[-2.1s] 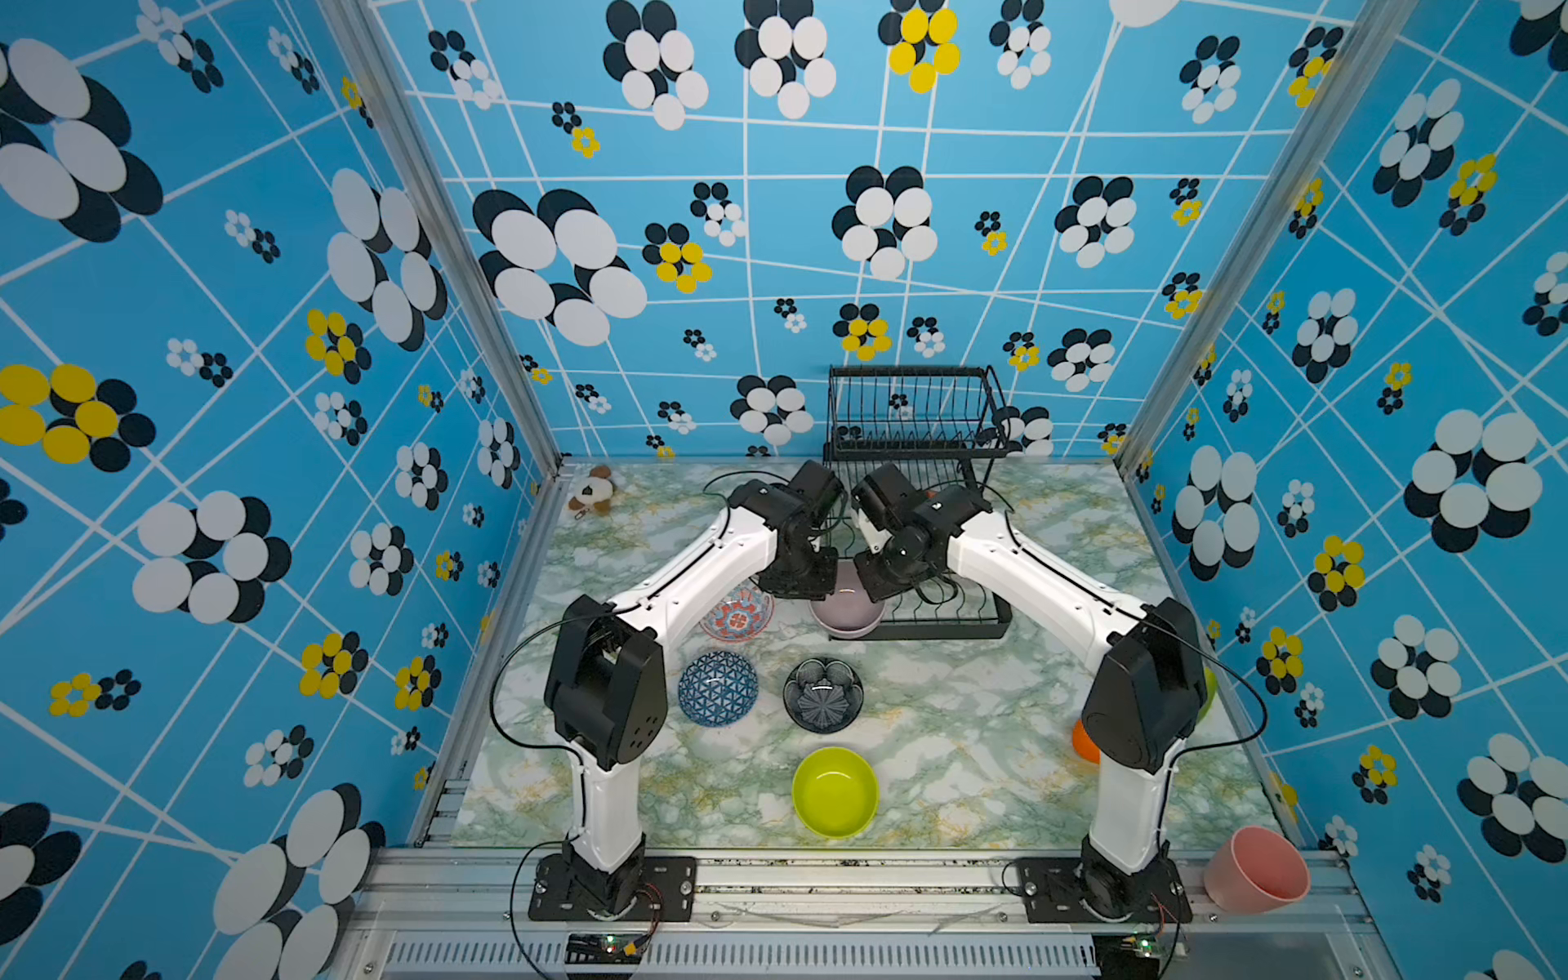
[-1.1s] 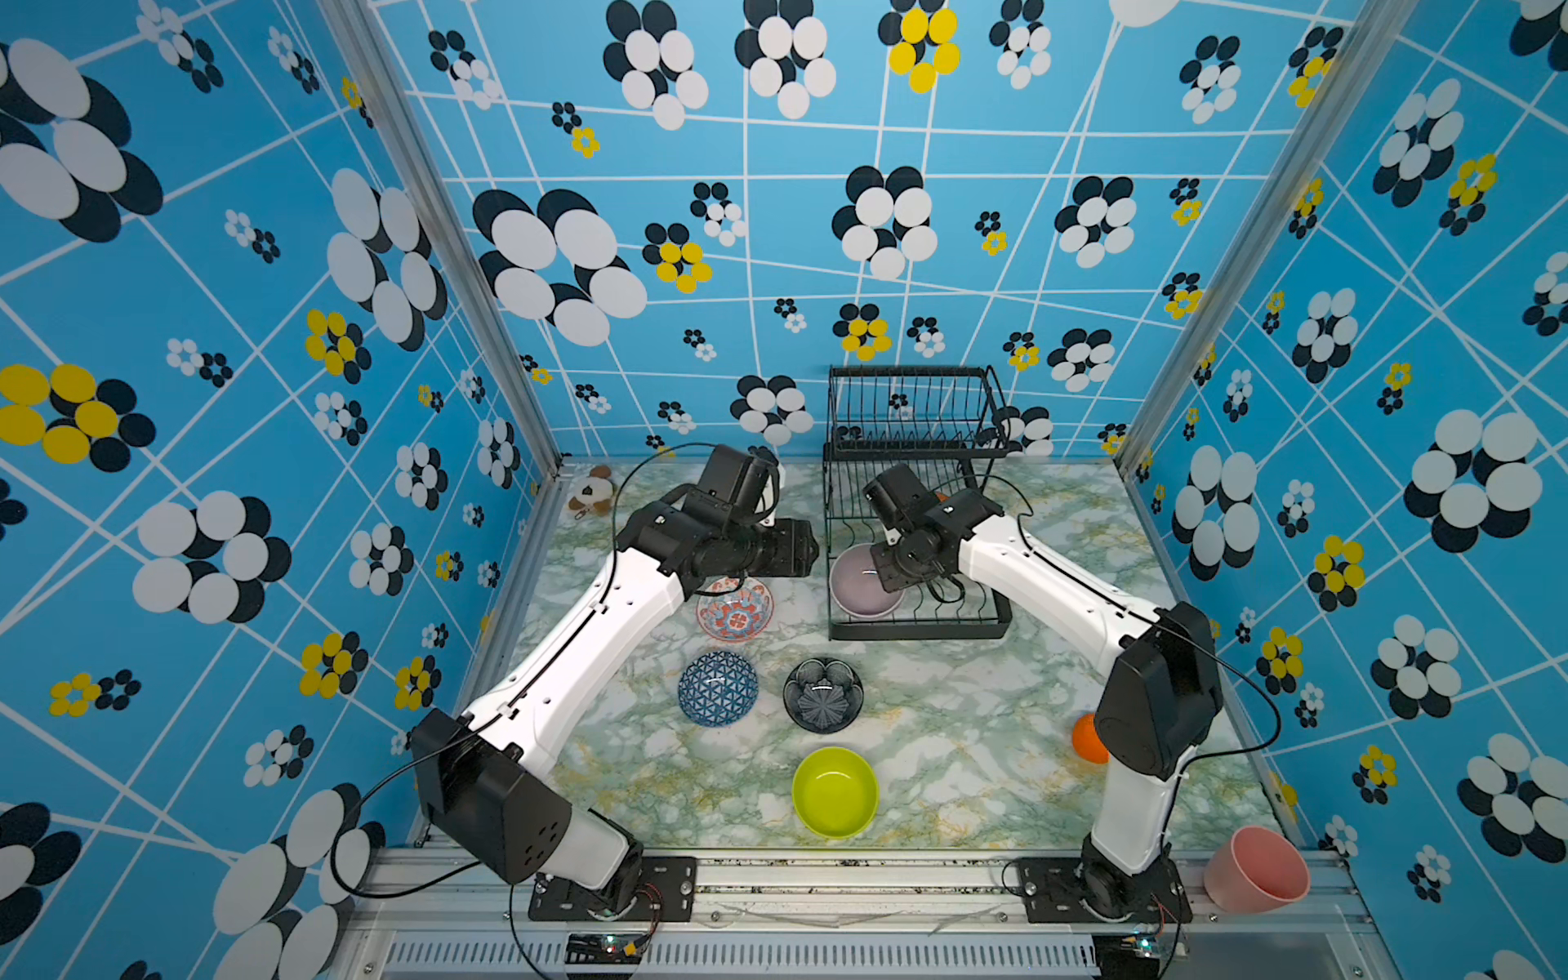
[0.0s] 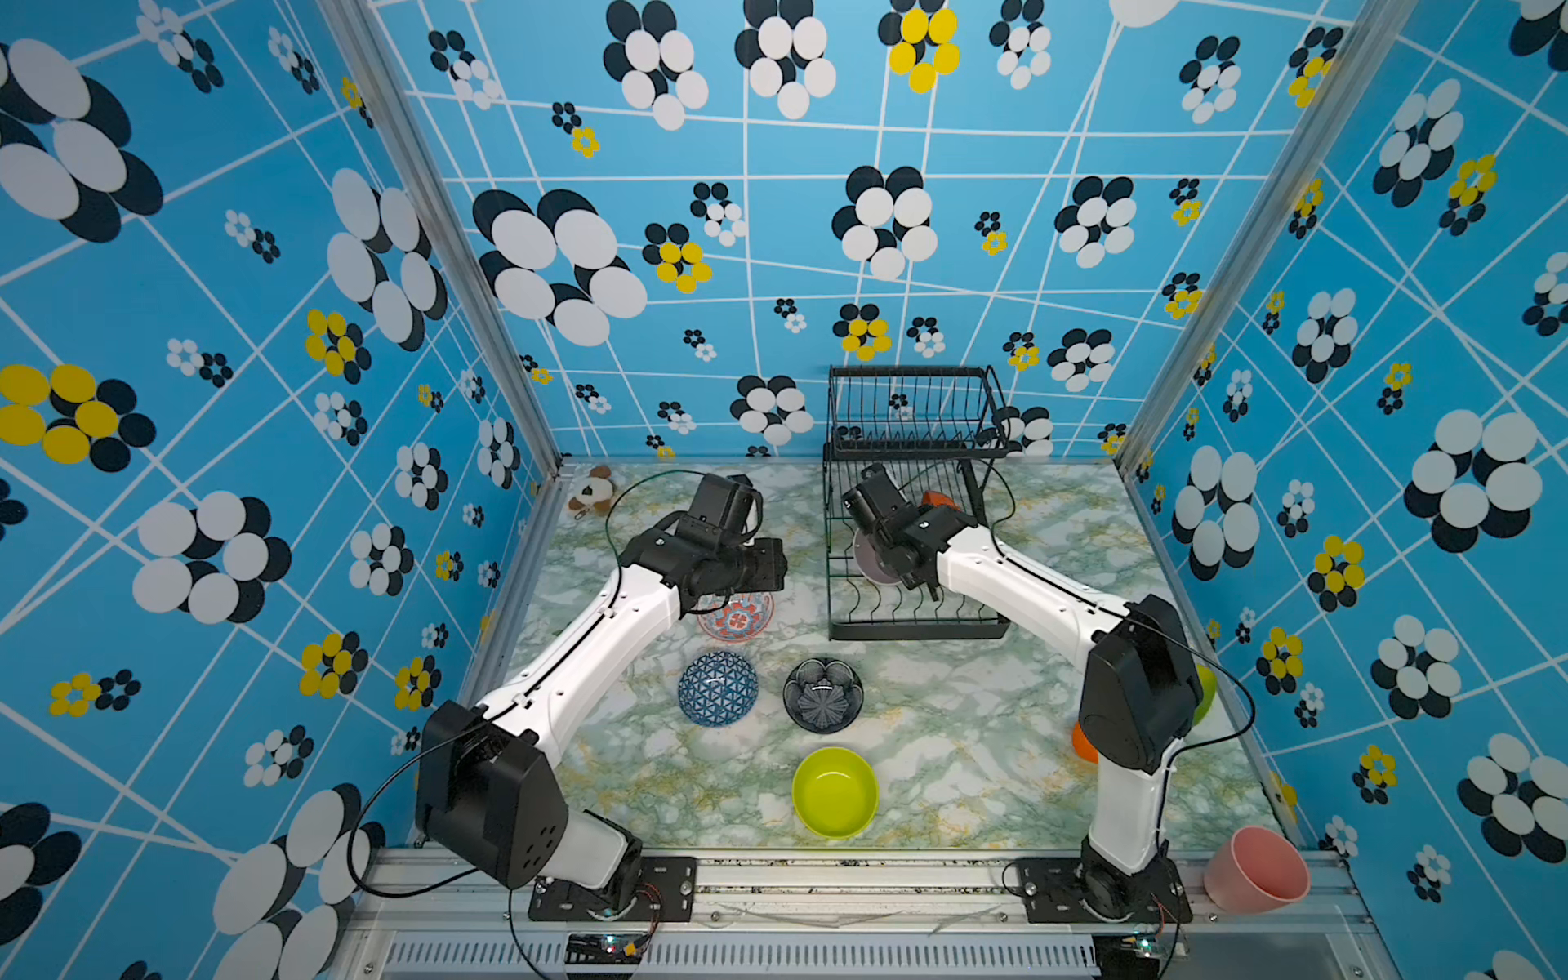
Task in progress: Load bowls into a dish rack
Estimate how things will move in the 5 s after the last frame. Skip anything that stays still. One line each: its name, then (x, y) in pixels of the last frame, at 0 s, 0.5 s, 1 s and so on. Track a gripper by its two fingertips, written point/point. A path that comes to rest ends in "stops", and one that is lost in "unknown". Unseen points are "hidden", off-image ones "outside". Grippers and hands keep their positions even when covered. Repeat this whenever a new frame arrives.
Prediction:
pale pink bowl: (885, 551) (887, 543) (890, 536) (894, 530) (898, 525) (903, 522) stops
robot's right gripper: (917, 528)/(920, 526) (915, 519)/(918, 517) (911, 520)/(914, 518) (909, 513)/(911, 511) (908, 505)/(910, 503) stops

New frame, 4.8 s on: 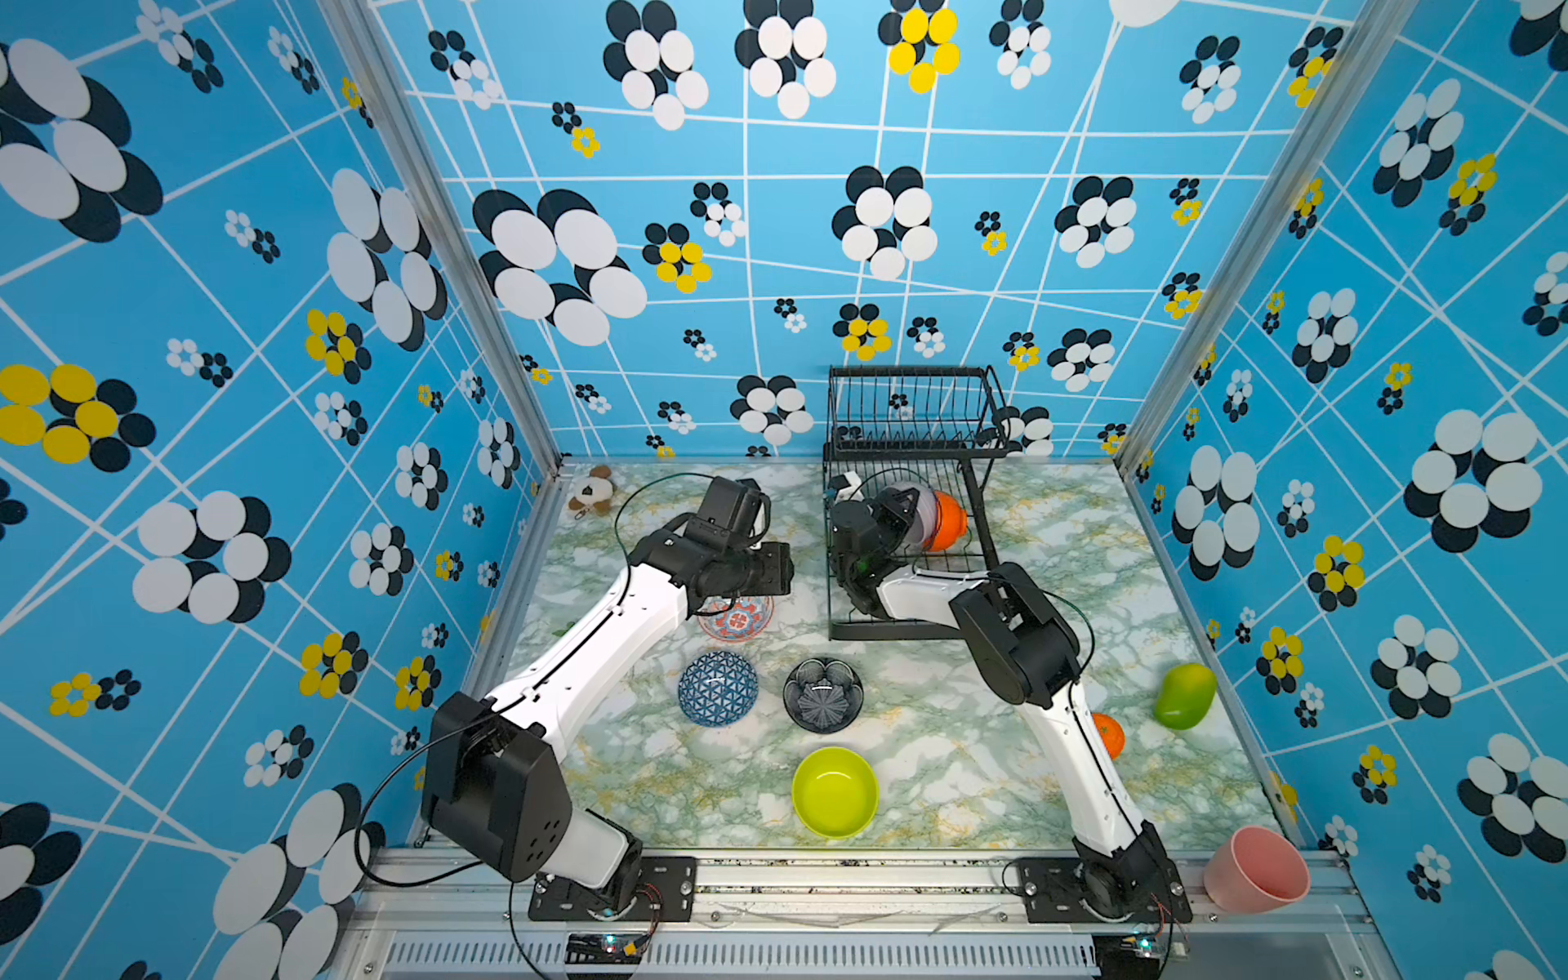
robot's right gripper: (914, 494)/(915, 492) (910, 495)/(911, 493) (908, 495)/(909, 493) (904, 497)/(905, 494) (895, 501)/(897, 496) (893, 503)/(895, 497) (892, 506)/(895, 497) (892, 510)/(897, 498) (890, 515)/(897, 499) (887, 517)/(900, 495) (883, 529)/(902, 502)

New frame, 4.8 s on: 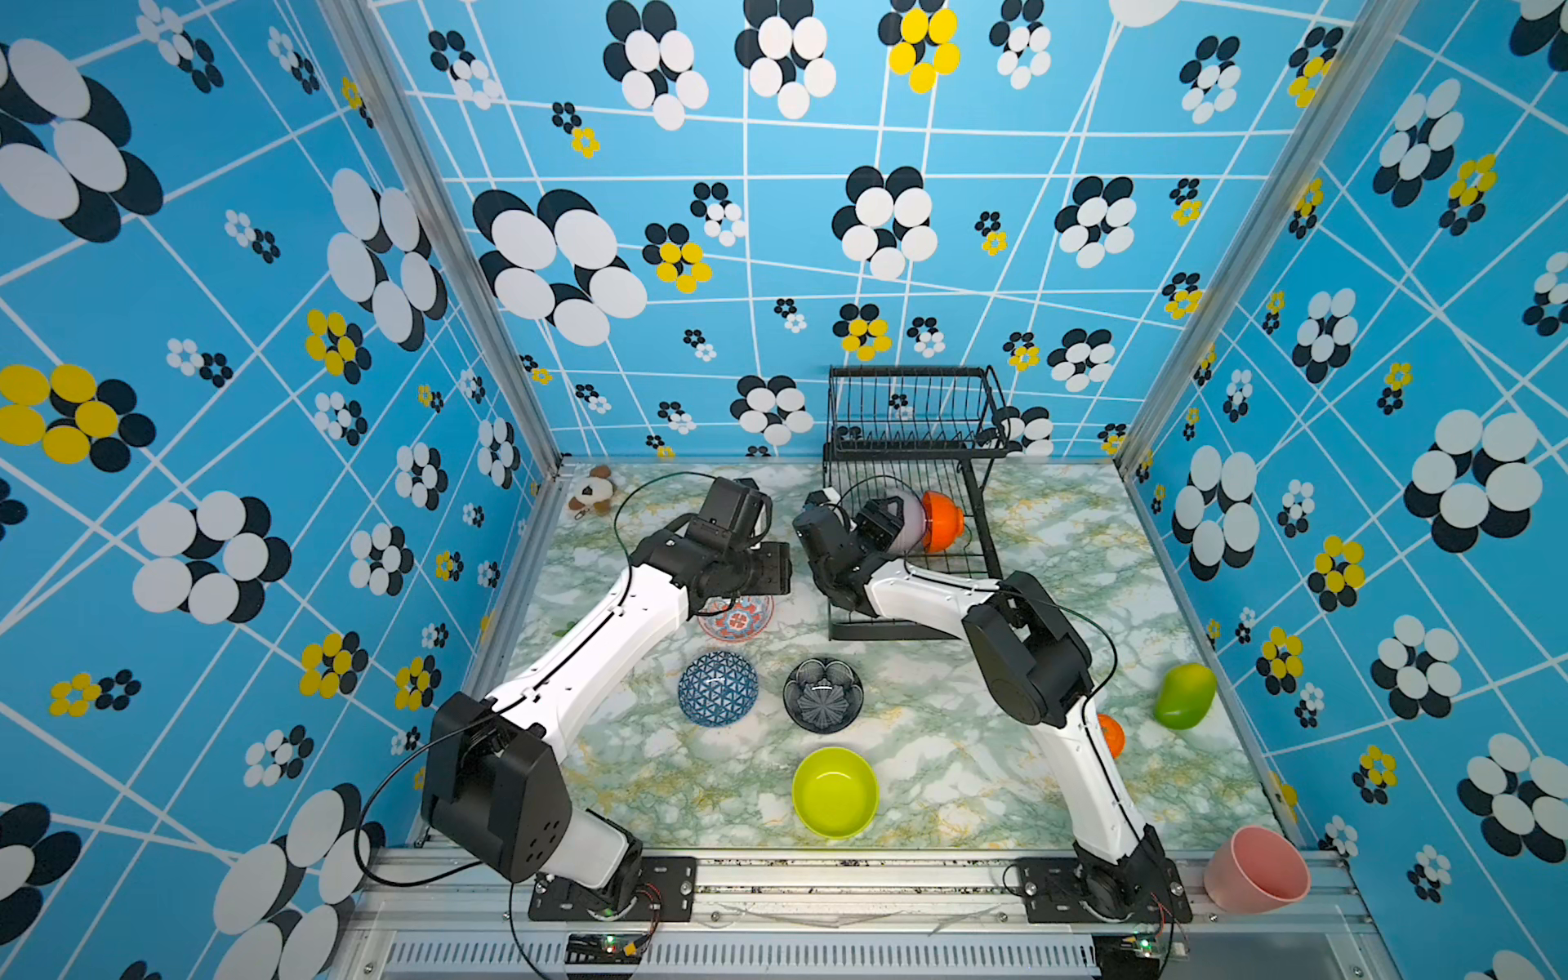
lime green bowl: (835, 791) (835, 791) (835, 791) (835, 791) (835, 791) (835, 791) (835, 791) (835, 791) (835, 791) (843, 790) (870, 775)
robot's left gripper: (751, 571)/(791, 570) (748, 570)/(788, 568) (747, 570)/(787, 568) (749, 570)/(788, 569) (763, 577)/(803, 579) (804, 624)/(842, 633) (786, 738)/(829, 754) (787, 774)/(823, 785) (795, 776)/(810, 780) (802, 780)/(806, 781) (818, 780)/(820, 781)
robot's right gripper: (884, 524)/(899, 499) (880, 534)/(904, 506) (877, 528)/(911, 503) (879, 552)/(920, 529) (883, 589)/(937, 574) (925, 627)/(983, 626) (922, 635)/(980, 636) stops

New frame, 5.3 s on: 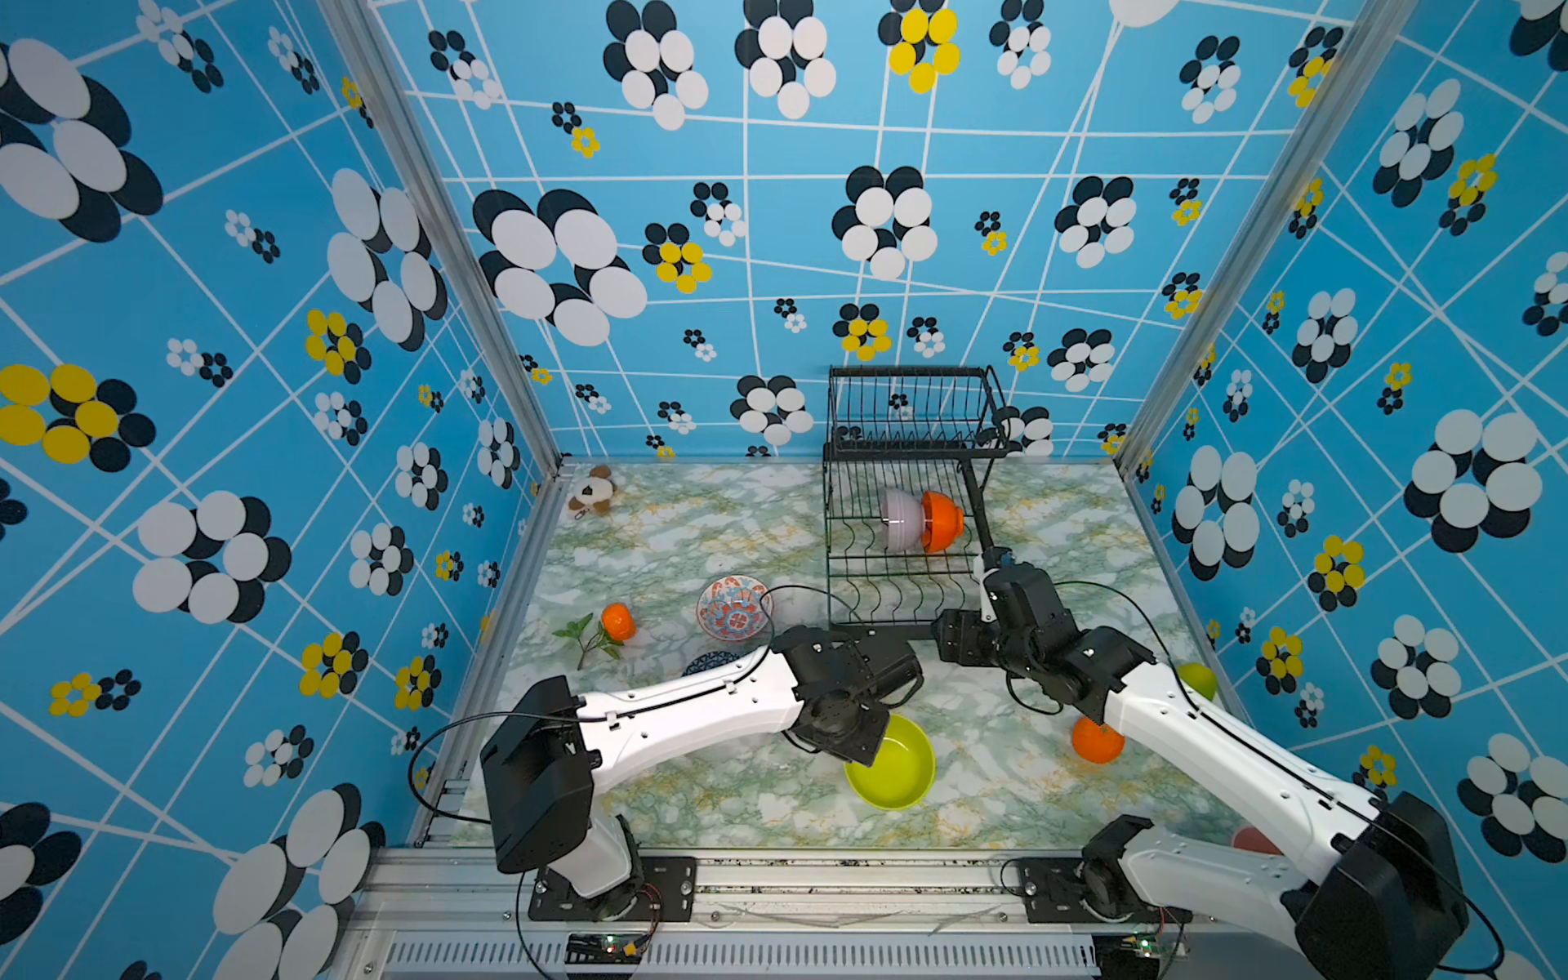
lime green bowl: (892, 762) (887, 657) (862, 625) (855, 627) (854, 626) (853, 625) (853, 625) (852, 626) (852, 626) (856, 620) (861, 609)
robot's left gripper: (850, 743)/(853, 744) (851, 638)/(853, 639) (829, 616)/(831, 617) (820, 619)/(823, 620) (818, 618)/(821, 619) (817, 617)/(820, 617) (817, 616)/(820, 616) (816, 617)/(818, 618) (817, 616)/(820, 617) (815, 612)/(833, 615) (799, 593)/(832, 598)
robot's right gripper: (934, 627)/(982, 629) (945, 614)/(992, 618) (933, 592)/(978, 597) (907, 598)/(942, 601) (882, 611)/(913, 612) (880, 614)/(895, 614) (880, 615)/(889, 615) (880, 621)/(888, 621) (882, 622)/(884, 622) (885, 619)/(887, 619) (892, 608)/(895, 608)

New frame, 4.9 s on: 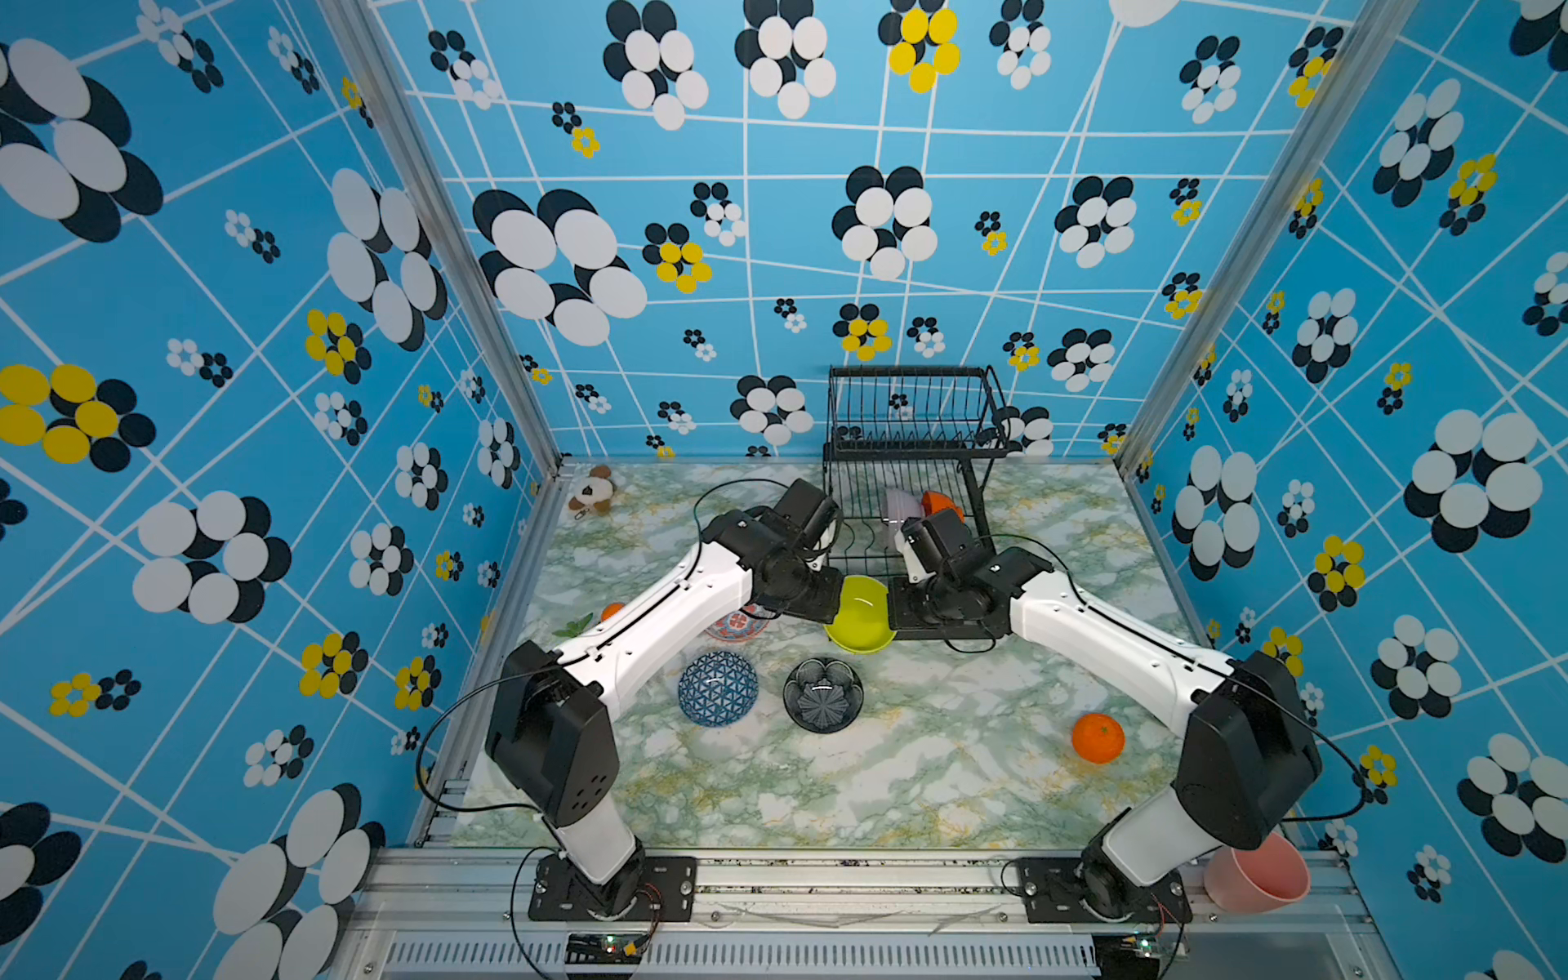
lime green bowl: (860, 612) (867, 585) (876, 560) (875, 556) (866, 552) (860, 546) (858, 540) (858, 533) (863, 529) stops
robot's left gripper: (804, 602)/(837, 609) (768, 573)/(805, 573) (760, 567)/(797, 565) stops
robot's right gripper: (890, 611)/(893, 611) (902, 578)/(905, 578) (911, 544)/(914, 543) (904, 539)/(906, 537) (892, 531)/(894, 529) (884, 524)/(886, 522) (879, 522)/(881, 520) (874, 518)/(876, 516) stops

